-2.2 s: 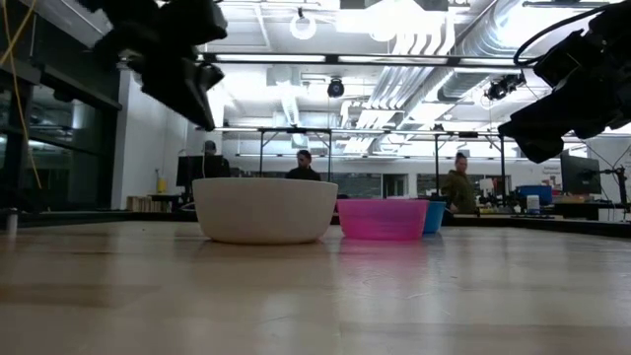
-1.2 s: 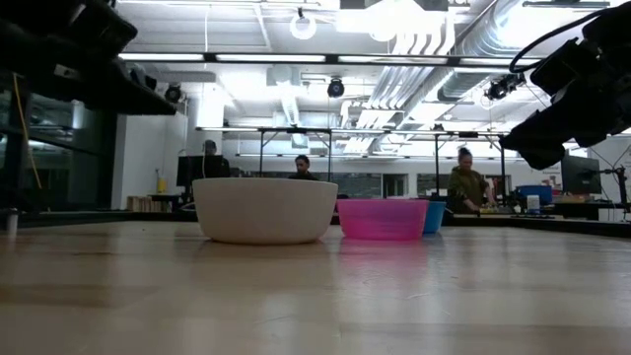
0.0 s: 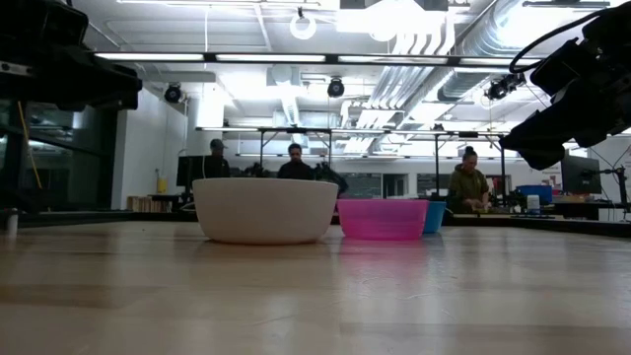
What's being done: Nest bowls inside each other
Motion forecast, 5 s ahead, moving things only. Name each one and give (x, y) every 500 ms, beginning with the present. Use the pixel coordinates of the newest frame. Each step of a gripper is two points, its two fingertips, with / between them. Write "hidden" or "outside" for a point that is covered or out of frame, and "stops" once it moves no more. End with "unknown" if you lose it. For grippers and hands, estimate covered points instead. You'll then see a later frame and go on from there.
robot's left gripper: (141, 71)/(138, 70) (148, 85)/(146, 84) stops
robot's right gripper: (510, 137)/(500, 145) (510, 137)/(500, 145) (510, 137)/(500, 145) (510, 137)/(500, 145) (510, 137)/(500, 145) (505, 134)/(496, 142) (475, 94)/(469, 101) (439, 125)/(436, 130) (417, 134)/(415, 137) (427, 166)/(425, 168) (430, 167)/(425, 167)

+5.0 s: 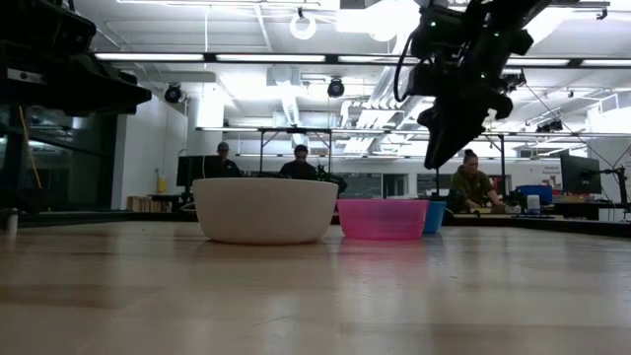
blue bowl: (414, 217) (414, 217) (414, 217) (414, 217) (414, 217) (415, 217) (417, 217) (419, 213) (421, 208) (393, 163) (380, 148)
robot's right gripper: (430, 167)/(425, 167) (427, 188)/(422, 186) (433, 190)/(427, 188) (431, 205)/(426, 203) (431, 208)/(425, 206) (432, 208)/(427, 206) (430, 207)/(429, 207) (430, 207)/(430, 207) (431, 198)/(431, 198) (410, 151)/(410, 151) (416, 133)/(416, 133)

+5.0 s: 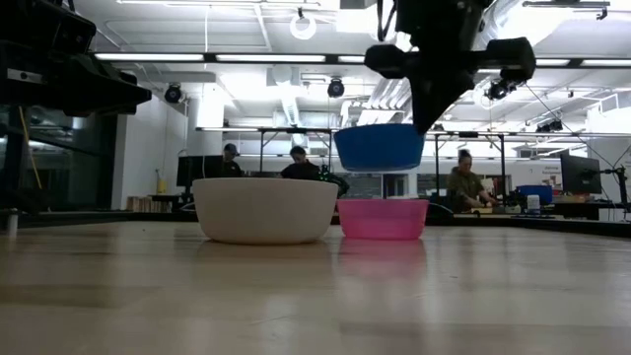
blue bowl: (380, 148) (336, 140) (288, 133) (271, 145) (260, 157) (262, 163) (263, 169) (263, 176) (258, 185) (253, 195) (251, 198)
robot's right gripper: (416, 133)/(416, 133) (382, 112)/(382, 112) (332, 119)/(332, 119) (315, 127)/(315, 127) (301, 143)/(301, 143) (300, 156)/(300, 156) (304, 158)/(304, 158) (304, 156)/(304, 156) (301, 178)/(301, 178) (300, 180)/(287, 176) (295, 179)/(282, 174)

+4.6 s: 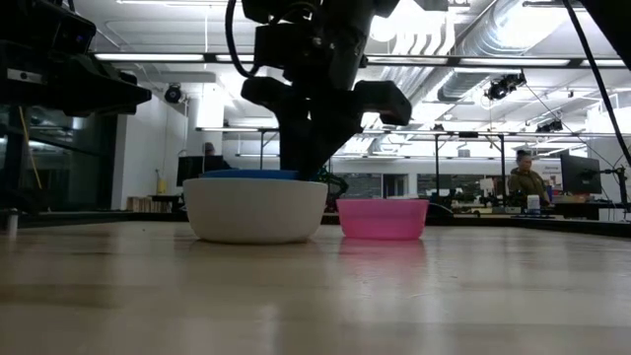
robot's right gripper: (299, 180)/(286, 176) (295, 179)/(282, 174) (304, 162)/(291, 158) (307, 160)/(303, 156) (338, 143)/(338, 144) (361, 157)/(360, 157) (360, 176)/(360, 176) (385, 180)/(382, 179) (393, 198)/(388, 196) (391, 198)/(387, 197) (396, 208)/(391, 207)

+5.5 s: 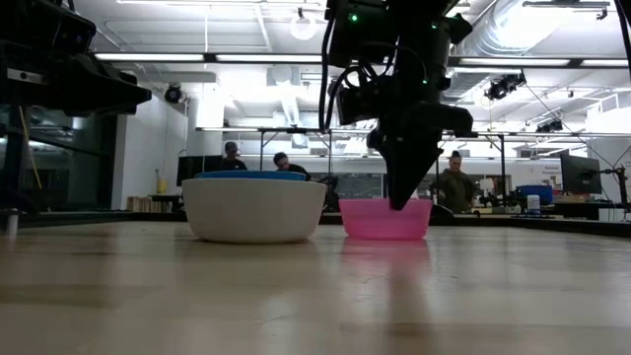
pink bowl: (385, 219) (370, 195) (355, 171) (339, 147) (316, 143) (293, 138) (269, 134) (265, 136) (259, 148) (258, 157) (258, 165)
robot's right gripper: (394, 208)/(394, 208) (394, 208)/(394, 208) (373, 175)/(373, 175) (355, 137)/(355, 137) (346, 108)/(346, 108) (305, 113)/(305, 113) (299, 122)/(299, 122) (293, 126)/(293, 126) (290, 140)/(290, 140) (291, 148)/(291, 148) (290, 147)/(288, 147)

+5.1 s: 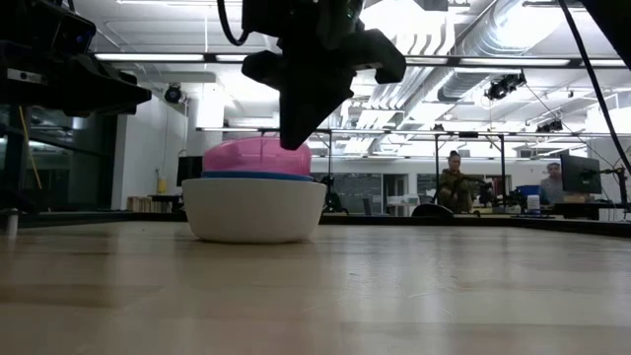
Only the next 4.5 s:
pink bowl: (258, 167) (254, 171) (256, 189) stops
robot's right gripper: (289, 147)/(287, 146) (282, 144)/(278, 143) (282, 139)/(278, 139) (250, 131)/(247, 130) (259, 107)/(258, 106) (274, 91)/(274, 91) (287, 82)/(288, 82) (332, 79)/(332, 79) (357, 65)/(357, 67) (377, 74)/(377, 76)

